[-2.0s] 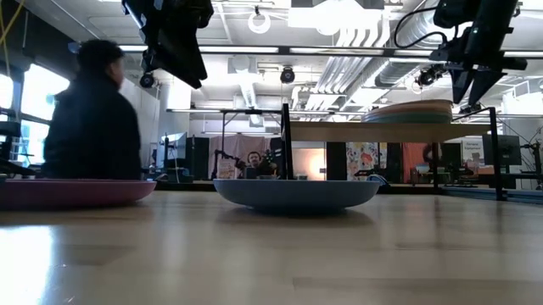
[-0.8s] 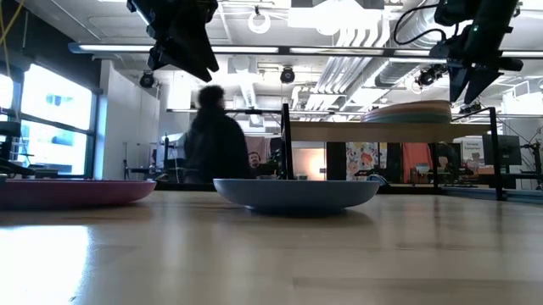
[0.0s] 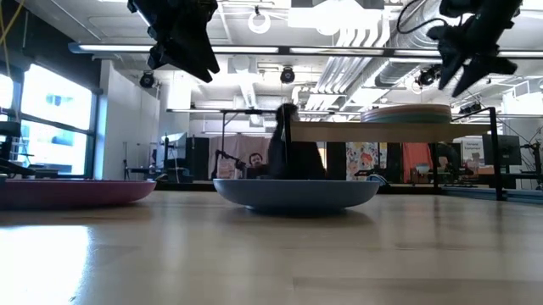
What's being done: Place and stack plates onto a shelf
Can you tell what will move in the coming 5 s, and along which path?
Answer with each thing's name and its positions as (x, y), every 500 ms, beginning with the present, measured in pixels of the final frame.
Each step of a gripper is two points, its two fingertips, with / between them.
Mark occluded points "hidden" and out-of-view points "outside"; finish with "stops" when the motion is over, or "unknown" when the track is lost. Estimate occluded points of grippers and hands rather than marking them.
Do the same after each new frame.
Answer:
blue plate: (296, 194) (296, 194) (296, 194) (296, 194) (296, 194) (297, 193) (305, 175) (316, 112) (326, 70) (327, 64) (326, 68)
robot's left gripper: (212, 81)/(218, 73) (214, 84)/(219, 77) (215, 115)/(223, 108) (228, 158)/(237, 151) (230, 192)/(241, 187) (236, 194)/(240, 192) (255, 174)/(255, 174) (270, 119)/(270, 119) (290, 72)/(290, 72) (292, 53)/(292, 53) (293, 76)/(293, 76)
robot's right gripper: (439, 90)/(450, 96) (412, 60)/(420, 73) (419, 48)/(429, 62) (419, 52)/(429, 67) (420, 55)/(430, 69) (419, 56)/(428, 70) (417, 58)/(426, 71) (386, 24)/(393, 42) outside outside outside

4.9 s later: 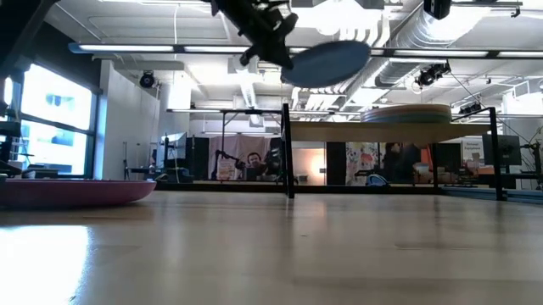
blue plate: (326, 64) (327, 83) (327, 90) (324, 57) (315, 36) (307, 43) (299, 50) (296, 52) (293, 57) (294, 60) (304, 52)
robot's left gripper: (292, 68)/(292, 68) (296, 93)/(296, 93) (293, 99)/(293, 99) (283, 55)/(283, 55) (281, 39)/(281, 39) (273, 41)/(273, 41) (265, 47)/(265, 47) (262, 49)/(262, 49) (262, 50)/(262, 50) (263, 56)/(263, 56) (268, 52)/(268, 52)
robot's right gripper: outside outside outside outside/(387, 8) (368, 16)/(376, 27) (376, 44)/(385, 53) (375, 87)/(386, 92) (376, 108)/(388, 112) (386, 109)/(398, 112) (364, 54)/(374, 64) (351, 39)/(359, 50)

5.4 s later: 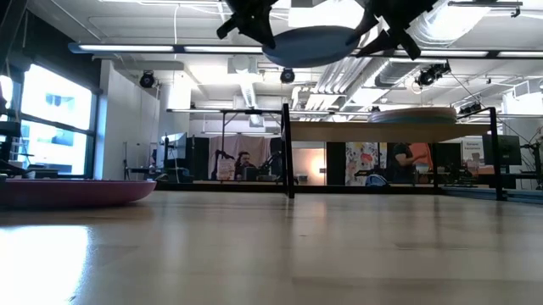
blue plate: (311, 47) (313, 47) (319, 53) (328, 72) (330, 97) (328, 110) (330, 114) stops
robot's left gripper: (273, 48)/(273, 48) (276, 47)/(277, 46) (280, 40)/(287, 34) (279, 26)/(286, 18) outside outside outside outside outside (211, 43)/(217, 37) (203, 59)/(210, 55)
robot's right gripper: (347, 47)/(354, 56) (350, 52)/(350, 52) (355, 61)/(355, 61) (367, 75)/(367, 75) (363, 102)/(363, 102) (364, 114)/(364, 114) (364, 115)/(366, 116) (362, 105)/(369, 109) (364, 72)/(370, 78) (352, 76)/(358, 83) (357, 105)/(364, 110)

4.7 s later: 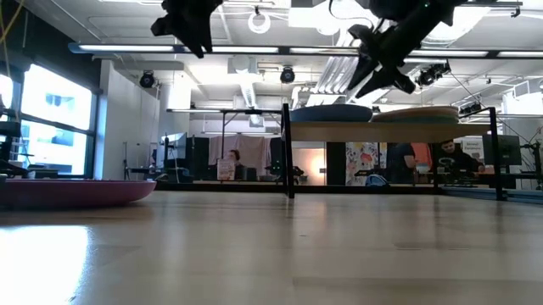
pink plate: (71, 193) (71, 193) (71, 193) (71, 193) (71, 193) (71, 193) (71, 193) (80, 188) (95, 181) (122, 163) (200, 105)
robot's left gripper: (203, 58)/(210, 53) (203, 59)/(210, 55) (194, 61)/(200, 57) (183, 64)/(194, 60) (173, 108)/(184, 109) (140, 143)/(149, 149) (136, 167)/(147, 172) (124, 191)/(134, 197) (122, 197)/(124, 198) (140, 161)/(140, 161) (213, 91)/(213, 91)
robot's right gripper: (349, 90)/(355, 97) (360, 106)/(367, 111) (356, 75)/(361, 82) (375, 51)/(379, 60) (380, 57)/(384, 65) (390, 64)/(394, 72) (391, 64)/(395, 72) (391, 64)/(395, 72) (390, 65)/(395, 72) (391, 65)/(395, 73) (381, 50)/(385, 59)

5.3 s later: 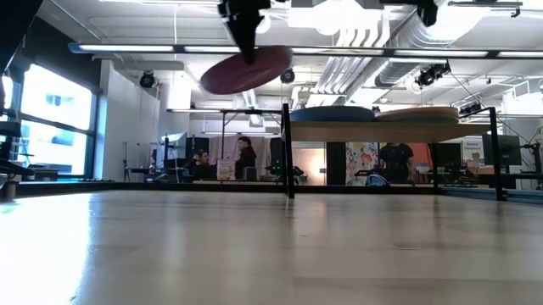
pink plate: (247, 70) (293, 58) (314, 62) (324, 78) (330, 91) (331, 98) (331, 103) (331, 107) (330, 110) stops
robot's left gripper: (247, 66)/(247, 66) (288, 57)/(288, 57) (306, 56)/(306, 56) (314, 79)/(314, 80) (319, 95)/(319, 95) (315, 100)/(315, 101) (309, 99)/(308, 102) (311, 100)/(311, 102) (317, 93)/(318, 95) (320, 102)/(321, 104) (321, 99)/(322, 101)
robot's right gripper: outside/(377, 5) outside/(387, 1) (381, 4)/(383, 14) (380, 3)/(382, 13) (381, 3)/(383, 13) (381, 4)/(383, 14) (383, 8)/(385, 18) (384, 11)/(386, 21) (385, 12)/(388, 22) stops

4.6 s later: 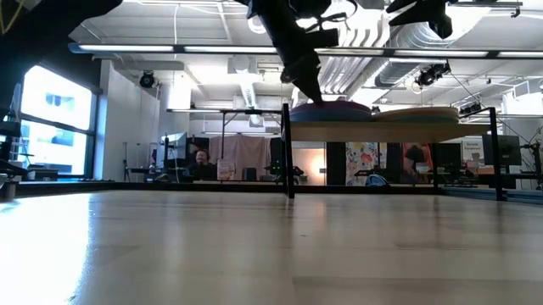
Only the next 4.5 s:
robot's left gripper: (319, 105)/(320, 107) (324, 93)/(325, 96) (324, 107)/(325, 109) (328, 108)/(329, 109) (328, 103)/(330, 105) (321, 76)/(325, 77) (263, 83)/(266, 83) (265, 69)/(267, 68) (214, 85)/(214, 85) (132, 101)/(132, 102)
robot's right gripper: (386, 14)/(389, 24) (387, 15)/(389, 25) (387, 15)/(389, 25) (387, 15)/(390, 25) (388, 14)/(390, 24) (416, 20)/(417, 33) (488, 42)/(485, 58) outside outside outside

